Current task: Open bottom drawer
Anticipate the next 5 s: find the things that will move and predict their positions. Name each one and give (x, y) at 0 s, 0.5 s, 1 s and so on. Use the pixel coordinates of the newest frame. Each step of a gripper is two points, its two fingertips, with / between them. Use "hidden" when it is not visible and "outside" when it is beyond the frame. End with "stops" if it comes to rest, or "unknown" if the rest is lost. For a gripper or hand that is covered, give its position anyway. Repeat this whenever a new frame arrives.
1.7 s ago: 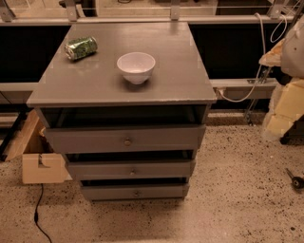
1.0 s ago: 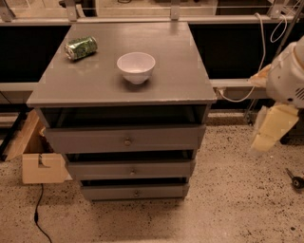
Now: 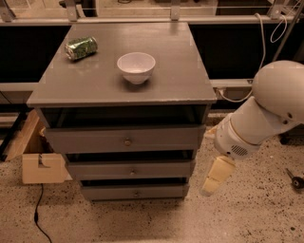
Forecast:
robot gripper with yellow fingers: (204, 135)/(205, 194) (195, 157)/(195, 213) (189, 169)/(188, 223) (186, 175)/(185, 226) (185, 177)/(186, 225) (179, 181)/(183, 227) (174, 186)/(179, 229) (170, 189)/(177, 230) (170, 190)/(179, 230) (170, 190)/(181, 228) (169, 187)/(180, 224)

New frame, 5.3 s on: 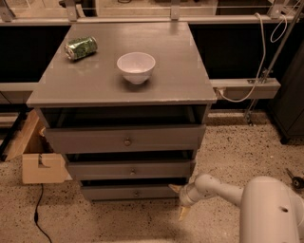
gray drawer with round knob: (135, 188) (135, 188) (135, 188) (135, 188) (135, 188) (135, 192) (134, 196) (134, 195) (134, 195) (134, 195) (134, 199)
robot gripper with yellow fingers: (169, 185)/(180, 221) (169, 183)/(180, 217) (171, 180)/(178, 213) (171, 179)/(175, 212) (170, 178)/(172, 209) (170, 186)/(171, 203) (170, 191)/(171, 204) (169, 185)/(173, 211) (168, 182)/(175, 217) (165, 188)/(173, 221) (166, 198)/(170, 220)

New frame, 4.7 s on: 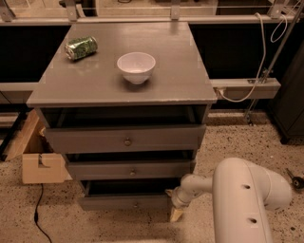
gray drawer with round knob: (134, 195) (134, 201) (134, 204) (134, 206) (134, 206) (134, 207) (134, 207) stops
robot gripper with yellow fingers: (165, 191)/(171, 222) (166, 201)/(169, 219) (167, 208)/(169, 221) (168, 212)/(170, 225) (169, 212)/(171, 225) (171, 213)/(171, 226) (171, 214)/(172, 227) (171, 215)/(172, 227) (171, 215)/(172, 227) (174, 209)/(178, 233) (177, 203)/(184, 240)

